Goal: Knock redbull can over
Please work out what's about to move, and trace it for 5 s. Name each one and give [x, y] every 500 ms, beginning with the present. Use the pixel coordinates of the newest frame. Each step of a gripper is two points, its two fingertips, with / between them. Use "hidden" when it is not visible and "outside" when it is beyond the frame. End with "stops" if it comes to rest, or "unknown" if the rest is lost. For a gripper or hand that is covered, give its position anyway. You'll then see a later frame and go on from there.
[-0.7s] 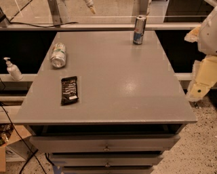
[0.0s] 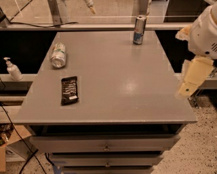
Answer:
robot gripper: [180, 97]/[177, 36] [169, 74]/[170, 22] [163, 64]/[168, 17] [159, 62]/[169, 16] [153, 51]/[170, 11] [149, 44]/[169, 12] [147, 42]/[169, 14] [144, 44]/[165, 19] [134, 45]/[156, 26] [128, 44]/[150, 31] [131, 40]/[152, 32]

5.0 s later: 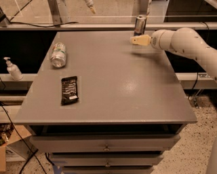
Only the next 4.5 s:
blue and silver Red Bull can: [139, 30] [139, 30] [139, 30] [139, 30] [141, 29] [143, 29] [142, 33] [138, 42] [135, 52] [133, 58]
robot gripper: [131, 40]/[152, 32] [130, 36]/[148, 28] [128, 33]/[142, 25] [131, 30]/[138, 26] [134, 29]/[138, 25] [135, 30]/[139, 25] [134, 35]/[137, 29] [131, 46]/[134, 39] [128, 57]/[130, 49] [126, 62]/[128, 53]

